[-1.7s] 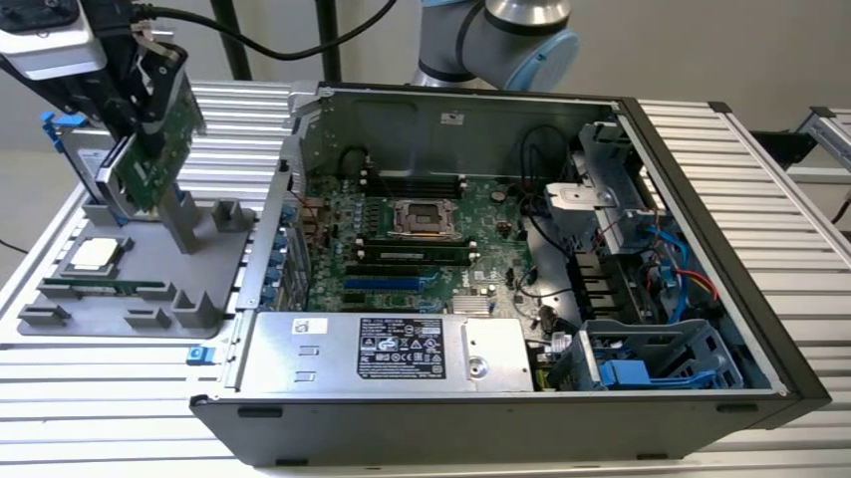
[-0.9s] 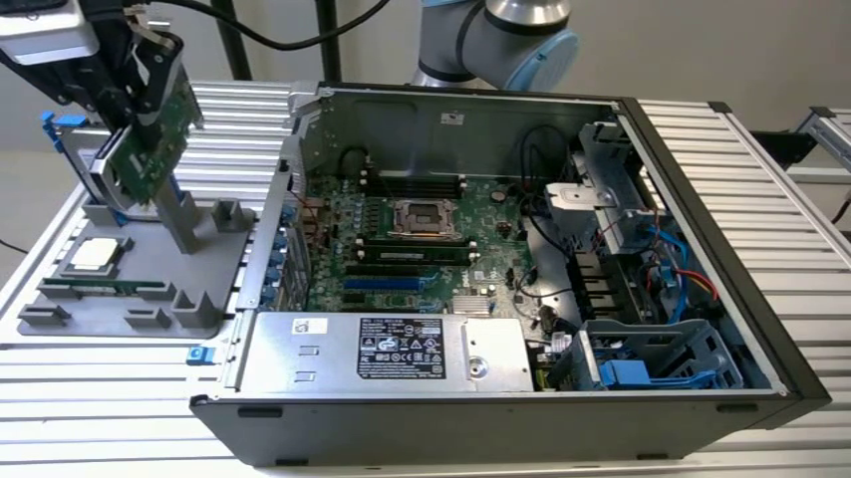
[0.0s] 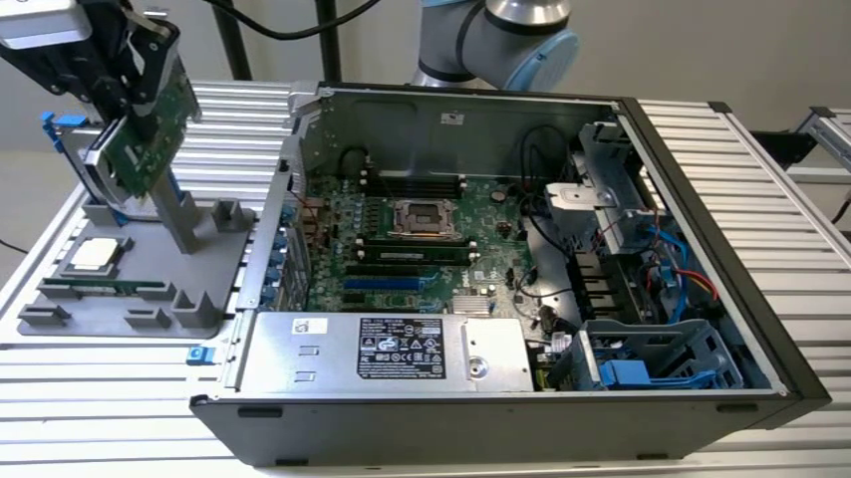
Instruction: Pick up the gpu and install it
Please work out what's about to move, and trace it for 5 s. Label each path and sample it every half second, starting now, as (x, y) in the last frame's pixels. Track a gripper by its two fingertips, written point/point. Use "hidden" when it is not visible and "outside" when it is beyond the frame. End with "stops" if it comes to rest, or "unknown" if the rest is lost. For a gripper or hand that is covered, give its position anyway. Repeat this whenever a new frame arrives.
green graphics card: (144, 135) (141, 130) (139, 126) (137, 121) (135, 116) (138, 116) (142, 116) (146, 116) (151, 117) (155, 117) (159, 117)
gripper: (136, 135)/(136, 135) (134, 130)/(134, 130) (131, 126)/(131, 126) (129, 121)/(129, 121) (127, 117)/(127, 117) (126, 115)/(126, 115) (126, 114)/(126, 114) (133, 114)/(133, 114) (142, 114)/(142, 114) (148, 115)/(148, 115) (153, 115)/(153, 115)

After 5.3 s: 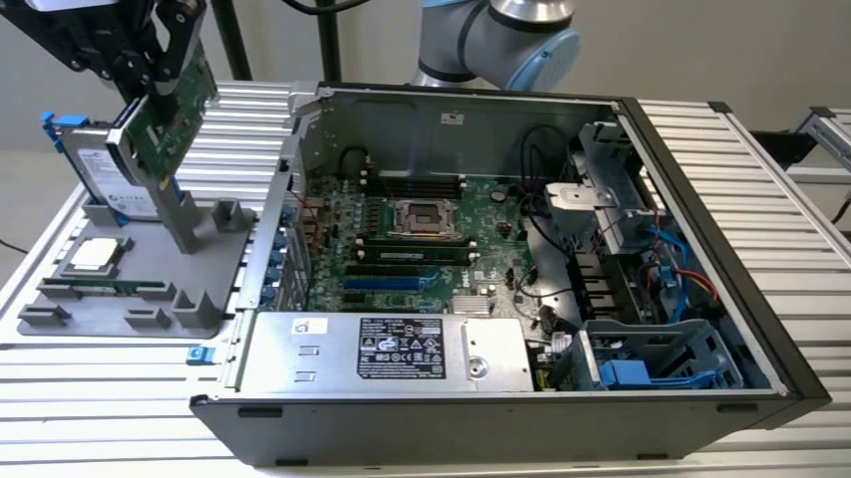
green graphics card: (162, 117) (166, 117) (172, 117) (176, 117) (180, 117) (183, 117) (188, 117) (192, 117) (196, 117) stops
gripper: (157, 115)/(157, 115) (161, 115)/(161, 115) (166, 115)/(166, 115) (170, 115)/(170, 115) (174, 115)/(174, 115) (179, 116)/(179, 116) (183, 116)/(183, 116) (187, 116)/(187, 116) (190, 116)/(190, 116) (194, 116)/(194, 116) (198, 116)/(198, 116)

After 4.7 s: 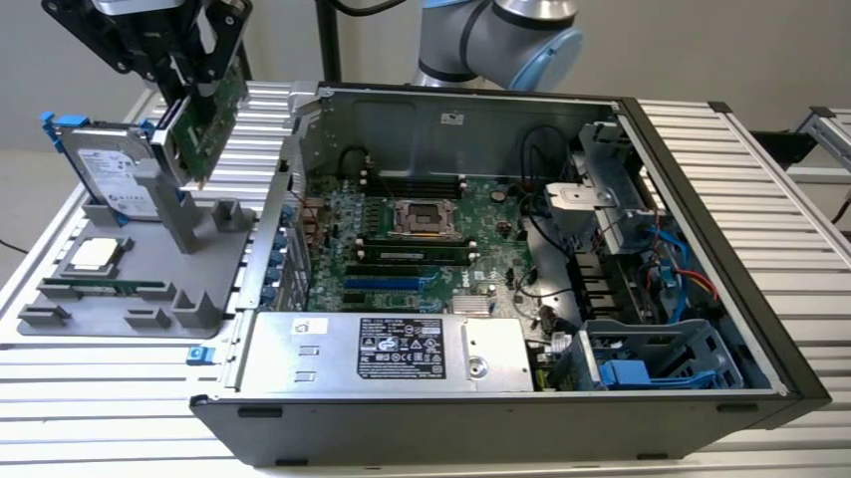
green graphics card: (201, 117) (204, 117) (207, 117) (211, 117) (214, 117) (218, 117) (221, 117) (224, 117) (228, 117) (232, 118) (238, 118)
gripper: (196, 116)/(196, 116) (200, 116)/(200, 116) (204, 116)/(204, 116) (207, 117)/(207, 117) (211, 117)/(211, 117) (214, 117)/(214, 117) (218, 117)/(218, 117) (221, 117)/(221, 117) (224, 117)/(224, 117) (227, 117)/(227, 117) (233, 117)/(233, 117)

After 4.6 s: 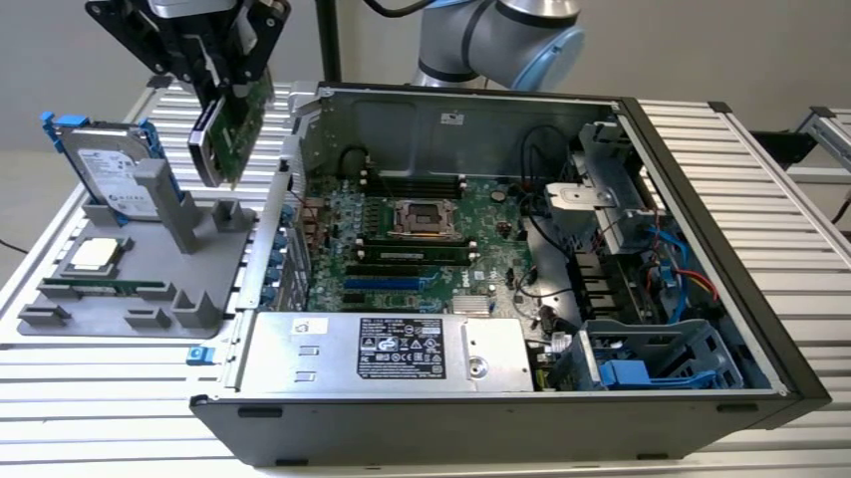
green graphics card: (233, 118) (239, 118) (246, 118) (253, 118) (259, 118) (264, 119) (269, 119) (274, 119) (280, 119) (284, 120) (289, 120)
gripper: (228, 117)/(228, 117) (234, 117)/(234, 117) (242, 118)/(242, 118) (250, 118)/(250, 118) (257, 118)/(257, 118) (263, 118)/(263, 118) (269, 119)/(269, 119) (274, 119)/(274, 119) (280, 119)/(280, 119) (285, 119)/(285, 119) (291, 119)/(291, 119)

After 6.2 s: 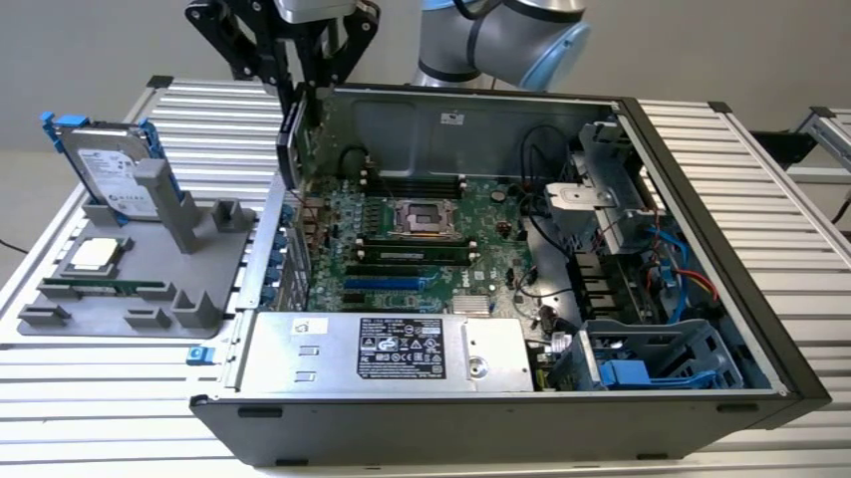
green graphics card: (300, 121) (305, 121) (310, 122) (315, 122) (321, 123) (326, 123) (331, 123) (336, 124) (341, 125) (347, 125) (352, 126)
gripper: (304, 120)/(304, 120) (310, 120)/(310, 120) (315, 120)/(315, 120) (321, 120)/(321, 120) (326, 120)/(326, 120) (332, 120)/(332, 120) (337, 121)/(337, 121) (341, 121)/(341, 121) (345, 121)/(345, 121) (350, 121)/(350, 121) (355, 121)/(355, 121)

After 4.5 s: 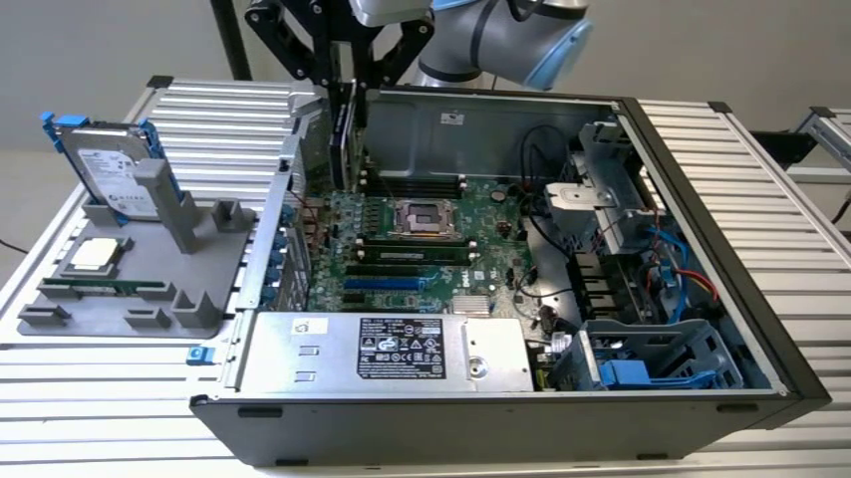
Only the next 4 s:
green graphics card: (347, 125) (352, 126) (357, 126) (361, 127) (366, 127) stops
gripper: (350, 121)/(350, 121) (355, 121)/(355, 121) (361, 121)/(361, 121) (366, 121)/(366, 121) (370, 122)/(370, 122) stops

